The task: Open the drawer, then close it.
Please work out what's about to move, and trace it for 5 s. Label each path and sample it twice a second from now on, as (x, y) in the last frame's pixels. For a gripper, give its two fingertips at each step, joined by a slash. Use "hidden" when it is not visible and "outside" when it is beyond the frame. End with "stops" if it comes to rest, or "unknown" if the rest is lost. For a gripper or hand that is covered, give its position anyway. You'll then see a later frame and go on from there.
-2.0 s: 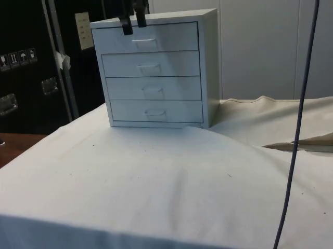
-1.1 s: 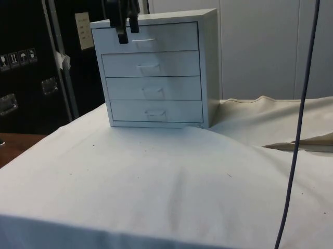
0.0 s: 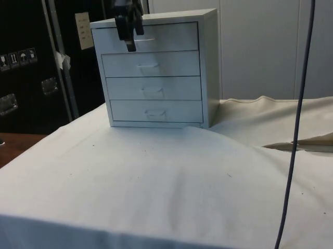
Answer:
white metal drawer with handle: (146, 38) (146, 38) (146, 38) (146, 38) (145, 38) (144, 40) (141, 42) (139, 44) (137, 46) (134, 47) (133, 46)
black two-finger gripper: (132, 51)/(140, 34) (134, 52)/(141, 33) (136, 58)/(143, 37) (137, 53)/(142, 38) (139, 49)/(141, 40) (137, 50)/(138, 43) (134, 54)/(135, 46) (131, 57)/(131, 50) (128, 60)/(128, 52) (124, 60)/(125, 53) (122, 59)/(122, 52)

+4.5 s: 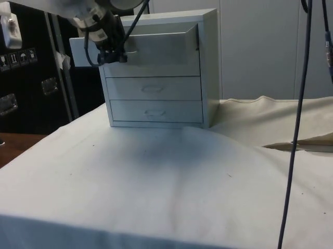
white metal drawer with handle: (134, 47) (133, 46) (132, 47) (134, 52) (136, 59) stops
black two-finger gripper: (124, 60)/(125, 53) (122, 59)/(122, 52) (120, 62)/(122, 50) (117, 71)/(122, 45) (111, 78)/(119, 42) (109, 85)/(116, 50) (114, 86)/(118, 62) (121, 80)/(122, 73) (127, 77)/(127, 73) (130, 73)/(131, 69) (132, 71)/(132, 67)

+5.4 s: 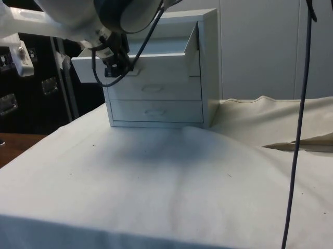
white metal drawer with handle: (137, 58) (139, 52) (140, 47) (142, 42) (144, 40) (147, 39) stops
black two-finger gripper: (132, 69)/(133, 65) (134, 60)/(135, 56) (136, 51)/(137, 47) (138, 42)/(139, 38) (141, 39)/(141, 36) (144, 37)/(144, 34) (145, 34)/(145, 31) (141, 31)/(141, 27) (136, 34)/(137, 30) (131, 41)/(132, 38) (126, 48)/(127, 45)

